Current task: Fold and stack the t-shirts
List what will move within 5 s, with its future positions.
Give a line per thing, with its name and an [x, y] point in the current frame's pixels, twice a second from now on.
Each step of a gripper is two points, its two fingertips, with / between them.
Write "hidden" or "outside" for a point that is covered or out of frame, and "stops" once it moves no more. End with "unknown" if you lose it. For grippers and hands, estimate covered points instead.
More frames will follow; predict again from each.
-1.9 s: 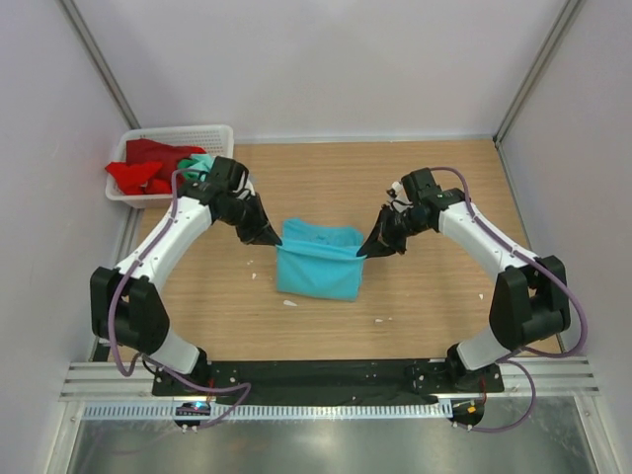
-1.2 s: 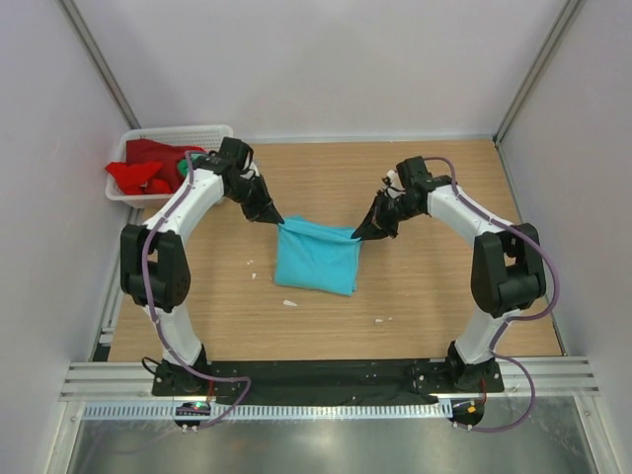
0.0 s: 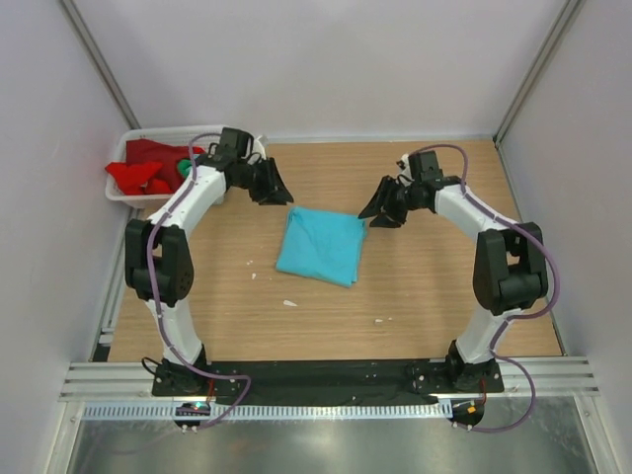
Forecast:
robot's left gripper: [288, 203]/[293, 200] [309, 220]/[312, 217] [299, 239]/[303, 237] [290, 255]/[293, 253] [288, 259]/[291, 258] [281, 283]/[283, 282] [274, 256]/[284, 252] [277, 263]/[286, 260] [280, 263]/[286, 261] stops
robot's right gripper: [361, 217]/[371, 224] [346, 225]/[347, 226] [354, 209]/[356, 212] [296, 202]/[296, 202] [292, 218]/[292, 218] [287, 214]/[287, 214] [291, 195]/[302, 201] [301, 207]/[307, 209] [296, 210]/[302, 212] [293, 209]/[298, 211] [293, 209]/[293, 210]

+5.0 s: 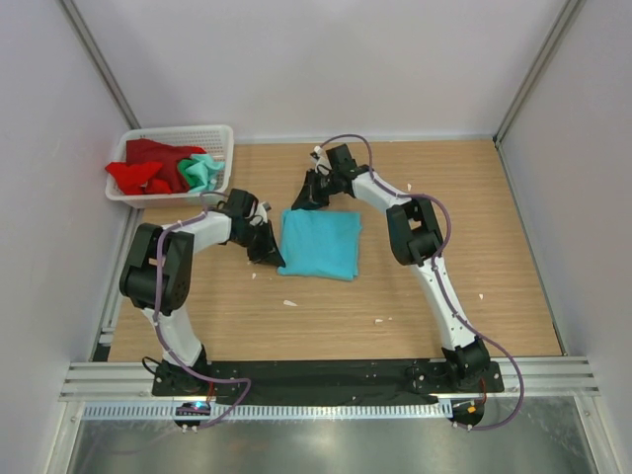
turquoise t-shirt: [319, 244] [315, 244] [315, 244] [315, 244] [317, 244] [322, 244] [399, 214] [437, 190] [455, 176] [465, 169] [465, 169]
robot's left gripper: [284, 265]/[284, 265] [280, 272]/[284, 270] [273, 245]/[281, 242] [263, 258]/[272, 255] [263, 260]/[272, 257] [261, 265]/[269, 262] [260, 270]/[269, 268] [263, 274]/[271, 271] [265, 270]/[273, 267] [265, 268]/[273, 265] [264, 264]/[272, 261]
robot's right gripper: [293, 210]/[293, 210] [288, 202]/[294, 205] [324, 175]/[346, 183] [340, 217]/[361, 224] [335, 226]/[346, 231] [351, 229]/[351, 230] [425, 201]/[425, 201] [469, 169]/[470, 168] [480, 164]/[481, 165] [488, 159]/[489, 159] [483, 150]/[512, 153]

